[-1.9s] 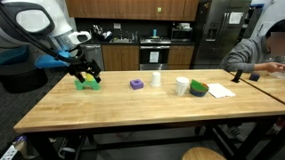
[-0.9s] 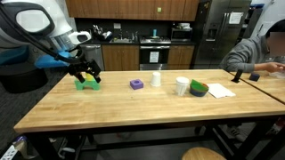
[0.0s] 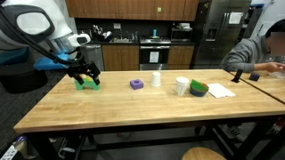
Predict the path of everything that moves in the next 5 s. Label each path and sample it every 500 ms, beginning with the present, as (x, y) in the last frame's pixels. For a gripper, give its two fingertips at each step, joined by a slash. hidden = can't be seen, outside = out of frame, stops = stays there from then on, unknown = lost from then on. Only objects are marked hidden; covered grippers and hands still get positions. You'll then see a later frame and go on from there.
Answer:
gripper: (98, 84)/(84, 84) (99, 92)/(86, 91) (111, 89)/(98, 89) (118, 86)/(105, 86) (124, 77)/(111, 78) (123, 61)/(110, 64) (130, 51)/(116, 54) (138, 57)/(126, 59) (133, 56)/(122, 59) (132, 61)/(121, 63) (132, 65)/(121, 66)

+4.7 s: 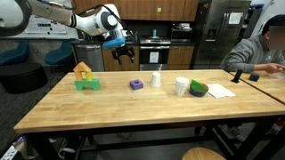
gripper: (132, 63)/(121, 65) (133, 68)/(122, 68) (134, 72)/(123, 71) (132, 74)/(121, 74) (134, 74)/(122, 75) (135, 78)/(123, 79) (135, 78)/(124, 80) (135, 77)/(124, 80) (134, 80)/(123, 83) (133, 81)/(121, 84) (134, 83)/(123, 85)

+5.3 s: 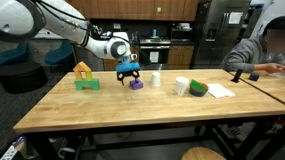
purple block with a hole: (137, 84) (137, 84) (137, 84) (137, 84) (136, 84) (135, 84) (134, 83) (132, 82) (133, 77) (134, 69) (135, 61)
gripper: (136, 83)/(124, 85) (135, 81)/(124, 84) (135, 80)/(124, 84) (135, 82)/(124, 85) (134, 84)/(123, 88) (134, 85)/(123, 89) (132, 83)/(126, 85) (130, 82)/(128, 83) (127, 75)/(124, 75) (125, 67)/(123, 66) (132, 58)/(129, 58)

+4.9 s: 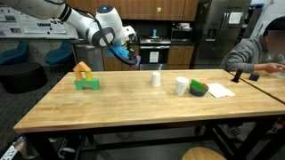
purple block with a hole: (135, 61) (135, 62) (128, 67) (119, 74) (124, 76) (123, 75) (111, 77) (110, 76) (113, 78) (116, 82) (119, 85)
gripper: (131, 59)/(128, 59) (131, 61)/(129, 61) (125, 64)/(122, 64) (114, 75)/(112, 73) (120, 75)/(118, 74) (121, 73)/(119, 72) (109, 76)/(107, 75) (107, 75)/(105, 74) (109, 76)/(107, 76) (116, 81)/(114, 81) (118, 83)/(116, 83)

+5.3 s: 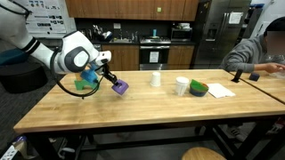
purple block with a hole: (120, 87) (121, 88) (121, 88) (120, 89) (122, 91) (121, 89) (121, 86) (120, 83) (120, 79) (119, 78) (115, 73)
gripper: (117, 85)/(116, 84) (118, 85)/(116, 84) (118, 85)/(117, 84) (117, 86)/(116, 85) (119, 88)/(118, 86) (119, 89)/(118, 87) (118, 85)/(117, 84) (117, 81)/(116, 80) (117, 77)/(116, 75) (116, 76)/(115, 75) (112, 71)/(111, 70)

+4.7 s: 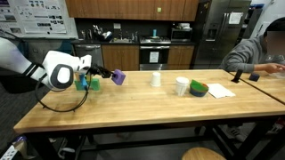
purple block with a hole: (118, 77) (114, 70) (109, 68) (108, 71) (110, 77) (111, 79) (106, 77) (103, 80) (101, 80) (100, 77) (98, 73)
gripper: (115, 75)/(114, 74) (111, 69)/(109, 68) (105, 66)/(103, 65) (102, 67)/(101, 66) (107, 76)/(106, 76) (109, 77)/(107, 77) (103, 74)/(101, 74) (99, 80)/(96, 80) (97, 81)/(95, 82) (97, 78)/(95, 78) (94, 72)/(92, 72)

